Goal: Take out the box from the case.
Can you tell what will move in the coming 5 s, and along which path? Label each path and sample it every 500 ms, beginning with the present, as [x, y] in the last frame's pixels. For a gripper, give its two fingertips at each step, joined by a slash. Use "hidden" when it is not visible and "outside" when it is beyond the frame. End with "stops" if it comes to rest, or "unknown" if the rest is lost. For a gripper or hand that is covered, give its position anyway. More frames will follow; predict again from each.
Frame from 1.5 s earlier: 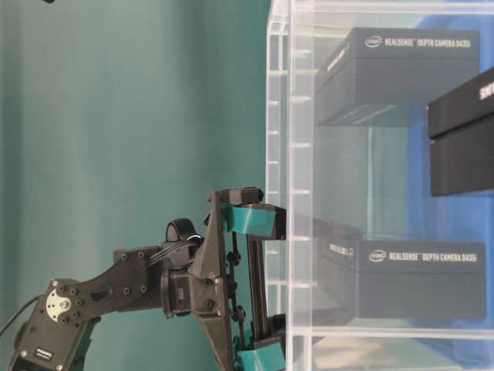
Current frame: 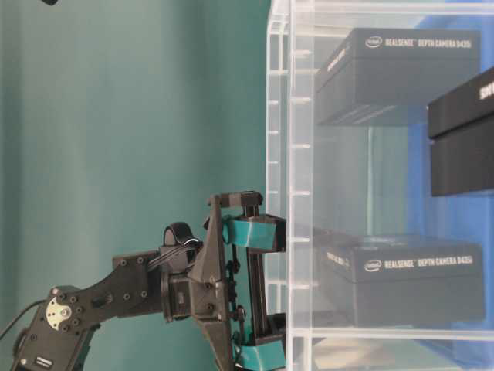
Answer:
black RealSense camera box: [400, 281] [312, 284] [224, 287] [166, 276] [157, 282] [157, 282] [157, 282] [157, 282] [157, 282] [141, 305] [148, 344]
left gripper: [363, 241]/[361, 311] [281, 245]/[280, 315] [199, 248]/[198, 319] [135, 239]/[136, 315] [126, 244]/[127, 321] [126, 244]/[127, 321] [126, 244]/[127, 321] [126, 244]/[127, 321] [125, 244]/[126, 321] [106, 254]/[105, 352] [51, 321]/[51, 369]

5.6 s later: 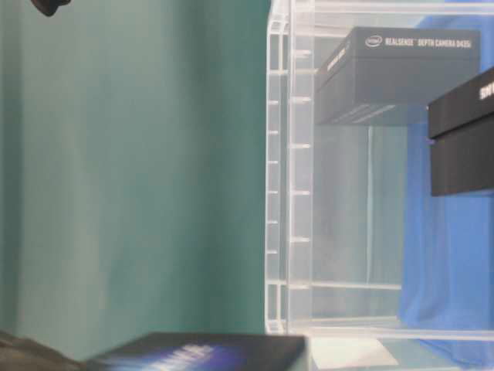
black RealSense camera box: [205, 362] [358, 366] [451, 360] [467, 351] [465, 345] stops
left gripper: [96, 369]/[96, 369] [267, 369]/[265, 369] [428, 369]/[424, 369] [492, 365]/[491, 369] [492, 353]/[492, 369] [492, 346]/[492, 369] outside outside outside outside outside

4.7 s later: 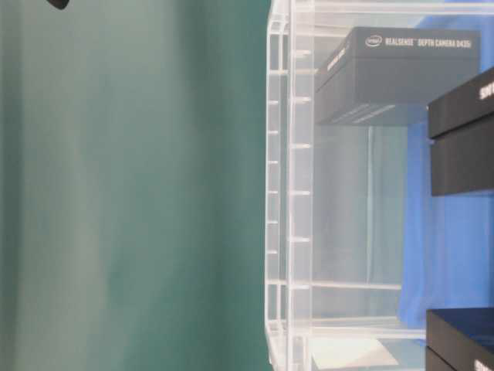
right gripper: outside outside outside outside [234, 121]/[243, 46] [235, 131]/[245, 55] [235, 131]/[245, 55] [243, 130]/[252, 54] [258, 129]/[265, 52] [272, 127]/[278, 50] [293, 124]/[298, 49]

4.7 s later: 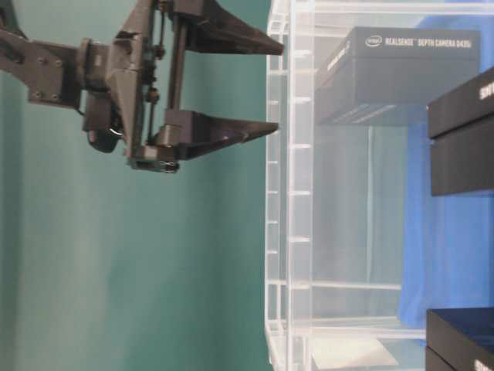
black RealSense camera box: [398, 77] [399, 76] [401, 75] [400, 73] [397, 71] [397, 74] [397, 72] [391, 74] [294, 77] [208, 77] [179, 72]
right gripper: [278, 127]/[283, 49] [305, 122]/[310, 49] [333, 116]/[337, 49] [351, 114]/[355, 48] [363, 113]/[367, 45] [363, 117]/[367, 47] [362, 115]/[366, 47] [351, 117]/[355, 50] [260, 120]/[263, 52] [184, 120]/[187, 51] [159, 116]/[163, 47]

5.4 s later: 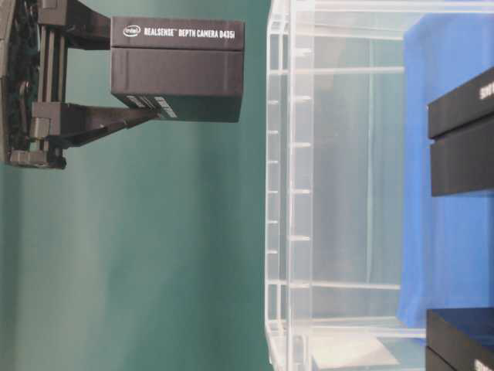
black RealSense camera box: [178, 69] [178, 69] [178, 69] [153, 60] [144, 46] [162, 27] [208, 12] [356, 12] [424, 12] [461, 10] [466, 13]
right gripper: [158, 113]/[162, 45] [158, 113]/[162, 45] [158, 113]/[162, 45] [133, 105]/[136, 22] [119, 81]/[122, 6] [124, 36]/[127, 3] [162, 0]/[166, 0] [329, 0]/[333, 0] [436, 0]/[440, 0] [488, 0]/[489, 0] [462, 0]/[464, 0]

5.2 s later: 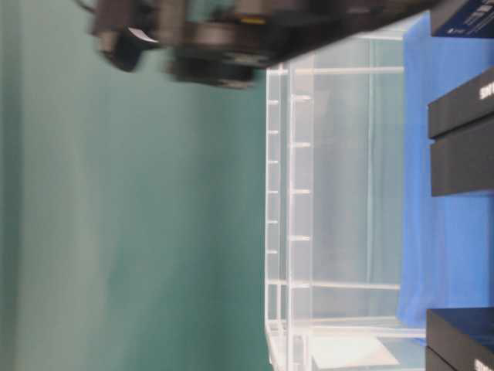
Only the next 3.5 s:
right gripper: [440, 0]/[444, 0] [242, 0]/[240, 0] [185, 0]/[181, 0] outside outside outside outside outside

